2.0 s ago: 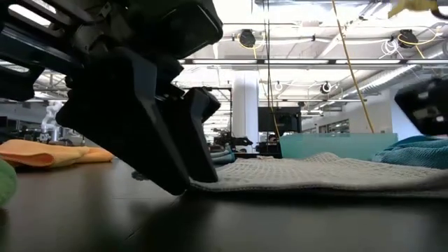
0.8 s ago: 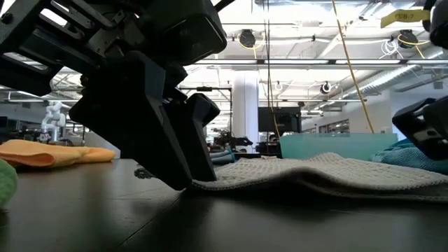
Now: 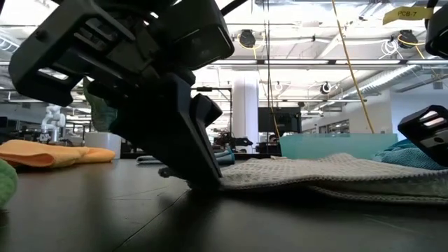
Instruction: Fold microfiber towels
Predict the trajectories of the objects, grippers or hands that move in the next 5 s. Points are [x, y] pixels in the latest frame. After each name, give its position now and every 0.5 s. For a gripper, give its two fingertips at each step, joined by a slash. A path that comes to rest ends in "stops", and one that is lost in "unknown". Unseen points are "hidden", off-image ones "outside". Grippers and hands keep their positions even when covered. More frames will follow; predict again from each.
white waffle-weave towel: [336, 178] [343, 148] [339, 147] [336, 146] [333, 149] [333, 164] [333, 166] [334, 166] [338, 165] stops
left gripper: [210, 189]/[220, 182] [185, 175]/[195, 170] [198, 149]/[207, 146] [211, 123]/[219, 122] [221, 108]/[228, 107] [221, 129]/[228, 126] [227, 126]/[237, 126] [222, 153]/[234, 150] [227, 155]/[234, 152] [228, 145]/[234, 142] [212, 108]/[227, 92]
right gripper: outside outside outside outside [365, 112]/[371, 113] [353, 133]/[359, 134] [359, 131]/[365, 134] [353, 153]/[359, 156] [351, 155]/[357, 159] [347, 157]/[353, 160] [345, 107]/[351, 111]

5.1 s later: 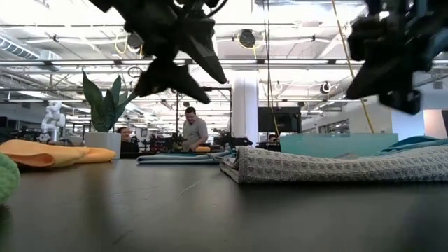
white waffle-weave towel: [339, 165] [339, 165] [339, 165] [339, 165] [317, 144] [295, 122] [262, 113] [212, 122] [190, 130] [185, 137] [180, 144]
left gripper: [208, 102]/[225, 83] [214, 124]/[234, 105] [220, 146]/[243, 126] [225, 168]/[252, 148] [227, 126]/[246, 113] [229, 83]/[239, 78] [215, 67]/[220, 67] [179, 91]/[183, 91] [163, 107]/[167, 108] [161, 118]/[164, 119] [158, 130]/[162, 130]
right gripper: [346, 95]/[351, 99] [345, 113]/[354, 119] [343, 132]/[357, 138] [342, 150]/[361, 158] [327, 115]/[341, 120] [313, 79]/[322, 81] [286, 66]/[292, 67] [242, 86]/[247, 88] [222, 103]/[227, 105] [218, 118]/[223, 120] [215, 133]/[220, 135]

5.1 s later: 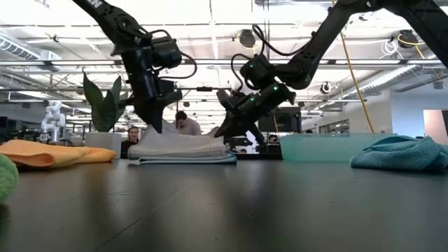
white waffle-weave towel: [179, 145] [190, 150] stops
left gripper: [158, 132]/[161, 132] [148, 137]/[159, 137] [156, 139]/[161, 137] [147, 153]/[155, 146] [148, 154]/[154, 148] [148, 155]/[154, 150] [149, 155]/[154, 152] [150, 155]/[154, 152] [150, 155]/[155, 152] [148, 152]/[152, 149] [144, 147]/[148, 145]
right gripper: [214, 136]/[219, 138] [222, 139]/[228, 141] [225, 129]/[234, 135] [226, 101]/[232, 109] [226, 114]/[231, 121] [227, 126]/[231, 133] [226, 137]/[231, 144] [223, 142]/[230, 148] [222, 144]/[228, 149] [225, 139]/[230, 145] [230, 132]/[236, 140]

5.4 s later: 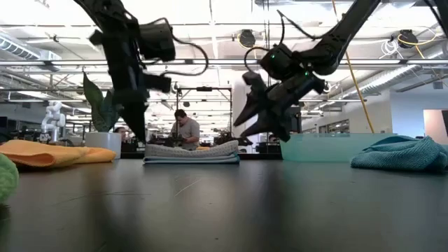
left gripper: [141, 142]/[145, 141] [169, 130]/[173, 129] [158, 144]/[163, 142] [163, 137]/[168, 136] [167, 140]/[172, 139] [170, 131]/[175, 128] [178, 103]/[182, 98] [185, 75]/[188, 67] [222, 77]/[226, 67] [260, 78]/[264, 68] [284, 81]/[289, 69]
right gripper: [234, 125]/[241, 136] [222, 129]/[226, 131] [227, 146]/[232, 148] [224, 135]/[229, 137] [217, 135]/[221, 137] [234, 131]/[239, 133] [268, 112]/[273, 112] [302, 93]/[307, 92] [334, 114]/[340, 112] [367, 134]/[373, 133] [377, 138]/[384, 137]

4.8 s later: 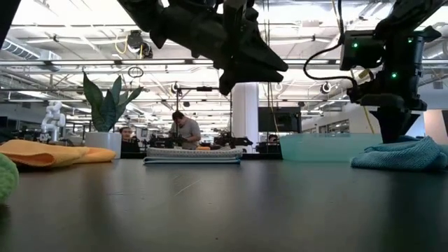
turquoise microfiber towel: [405, 154] [389, 147] [374, 139] [358, 132] [354, 132] [349, 132] [289, 142] [274, 145] [274, 145] [272, 145] [267, 145]
left gripper: [283, 79]/[287, 68] [285, 83]/[291, 70] [287, 86]/[295, 72] [289, 90]/[299, 74] [290, 87]/[295, 81] [274, 89]/[277, 85] [194, 99]/[200, 97] [175, 100]/[181, 99] [173, 100]/[179, 99] [169, 98]/[174, 97] [160, 95]/[165, 94]
right gripper: [386, 146]/[393, 146] [362, 124]/[369, 124] [338, 102]/[344, 103] [314, 80]/[320, 81] [310, 79]/[315, 80] [308, 78]/[318, 81] [322, 111]/[329, 110] [325, 119]/[331, 119] [324, 118]/[330, 121] [321, 119]/[329, 124] [316, 120]/[326, 129]

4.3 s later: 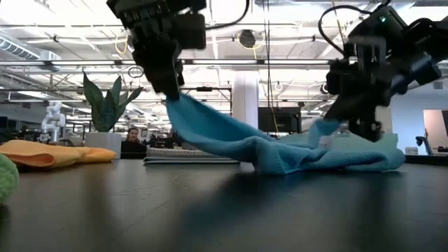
turquoise microfiber towel: [274, 145] [269, 145] [263, 144] [258, 144] [258, 144] [259, 140] [266, 132] [268, 140] [270, 144] [265, 140] [262, 138]
left gripper: [172, 99]/[178, 98] [163, 96]/[169, 95] [154, 93]/[160, 92] [146, 90]/[151, 89] [146, 90]/[151, 89] [146, 86]/[152, 85] [152, 74]/[158, 73] [165, 92]/[171, 90] [178, 99]/[186, 98] [181, 88]/[188, 86] [182, 80]/[189, 79]
right gripper: [323, 118]/[330, 122] [318, 119]/[327, 127] [312, 120]/[325, 133] [307, 121]/[322, 138] [297, 119]/[314, 136] [291, 98]/[307, 112] [297, 70]/[302, 78] [352, 116]/[359, 123] [377, 138]/[385, 143] outside outside

